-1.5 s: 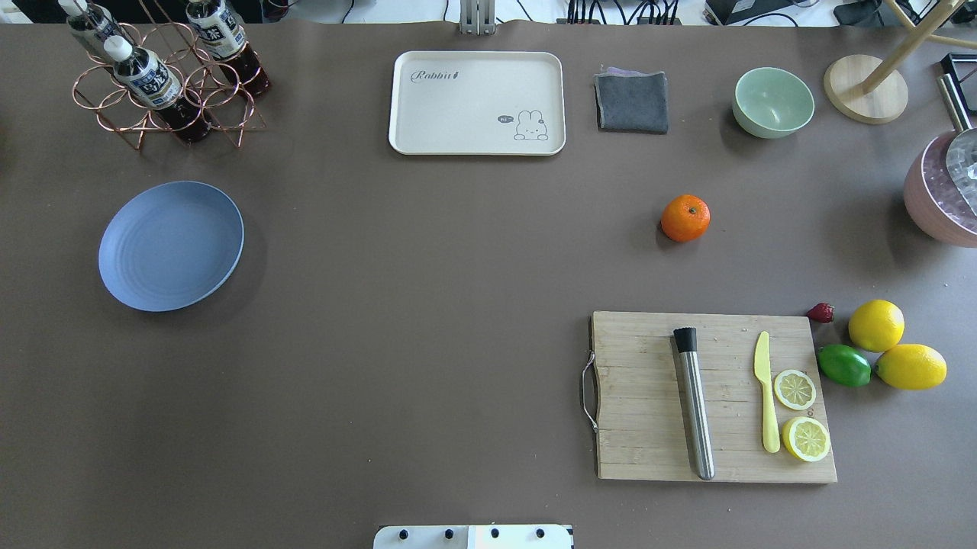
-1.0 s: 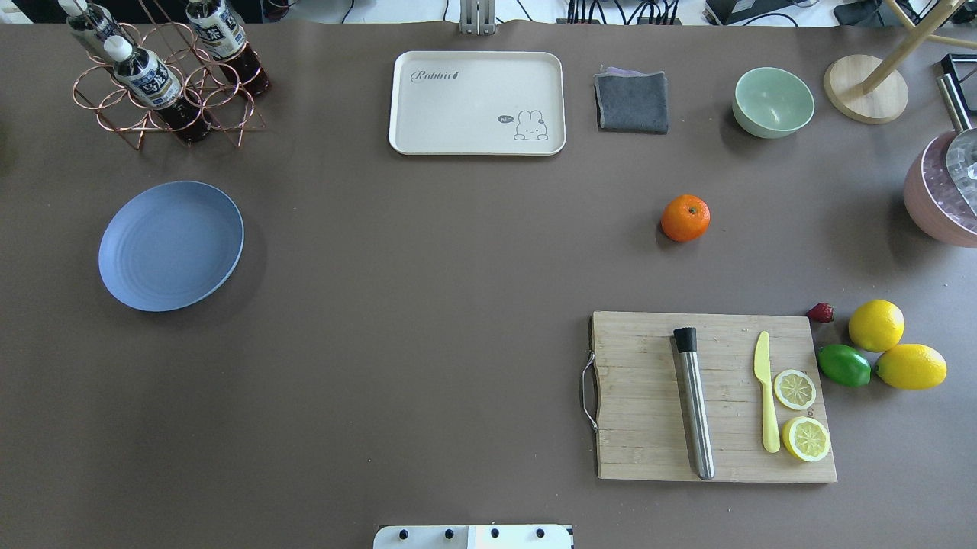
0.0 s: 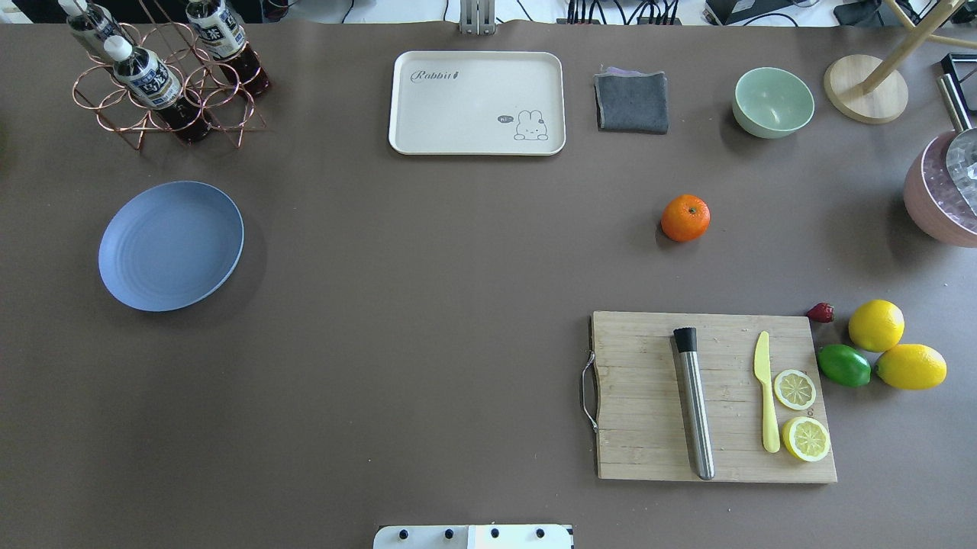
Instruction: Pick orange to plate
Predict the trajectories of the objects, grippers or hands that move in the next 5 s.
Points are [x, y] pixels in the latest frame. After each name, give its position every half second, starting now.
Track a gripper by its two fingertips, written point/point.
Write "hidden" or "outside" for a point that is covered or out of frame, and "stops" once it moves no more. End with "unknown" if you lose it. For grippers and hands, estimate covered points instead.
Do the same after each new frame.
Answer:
robot's left gripper: outside outside outside outside outside outside outside outside outside outside [7, 191]/[53, 192]
robot's right gripper: outside outside outside outside outside outside outside outside outside outside [912, 160]/[972, 168]

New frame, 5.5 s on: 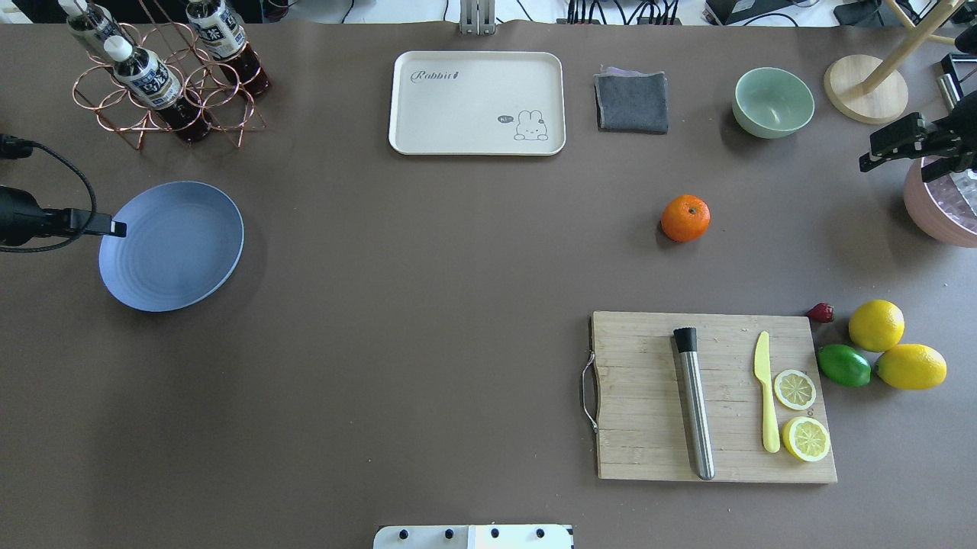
blue plate: [171, 246] [179, 248] [186, 250] [189, 252] [182, 214] [305, 199] [401, 221] [471, 266] [490, 282] stops
robot's left gripper: [84, 230]/[127, 229] [93, 244]/[134, 244] [131, 255]/[147, 254] [131, 246]/[134, 246] [128, 197]/[131, 196] [244, 199]/[247, 198] [366, 247]/[369, 246] [423, 287]/[426, 286] [425, 301]/[441, 295] [408, 309]/[457, 289] [407, 309]/[456, 289]
robot's right gripper: [866, 166]/[924, 176] [848, 169]/[906, 178] [843, 164]/[900, 174] [843, 164]/[900, 174] [837, 170]/[894, 178] [782, 178]/[840, 184] [700, 186]/[757, 192] [677, 188]/[732, 193] [671, 197]/[724, 200] [660, 214]/[713, 215] [661, 218]/[714, 218]

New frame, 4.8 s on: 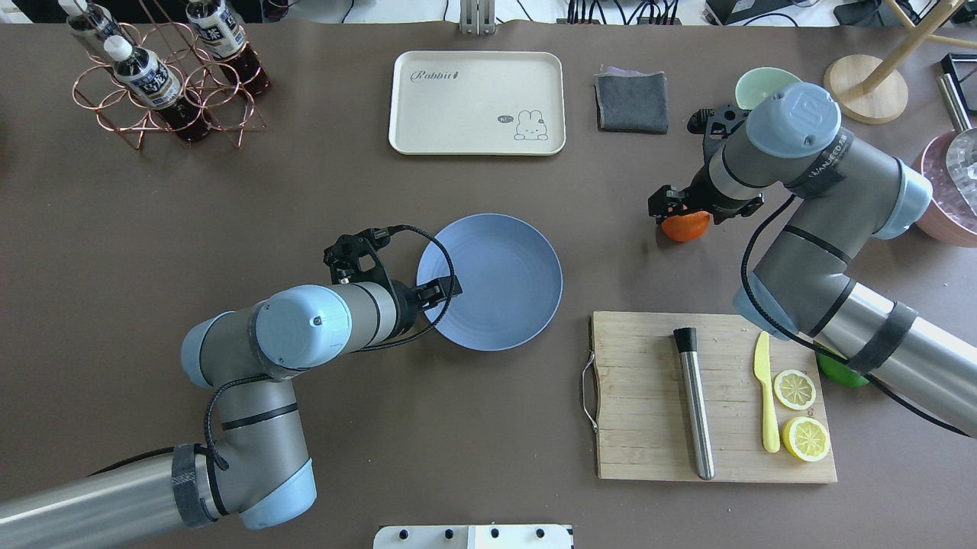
orange: [685, 218] [684, 218] [654, 210] [621, 202] [576, 219] [503, 259] [493, 291] stops
robot's left gripper: [408, 309]/[456, 289] [405, 304]/[454, 285] [390, 277]/[440, 260] [292, 216]/[349, 215] [161, 183]/[224, 193] [81, 204]/[147, 210] [38, 202]/[104, 206] [26, 202]/[93, 206] [2, 195]/[69, 198] outside outside
robot's right gripper: [660, 218]/[713, 218] [658, 214]/[709, 214] [652, 206]/[693, 205] [614, 189]/[655, 190] [519, 215]/[564, 218] [474, 268]/[519, 268] [472, 287]/[515, 285] [474, 282]/[523, 280] [474, 228]/[533, 231] [627, 142]/[695, 142] [896, 126]/[966, 116]

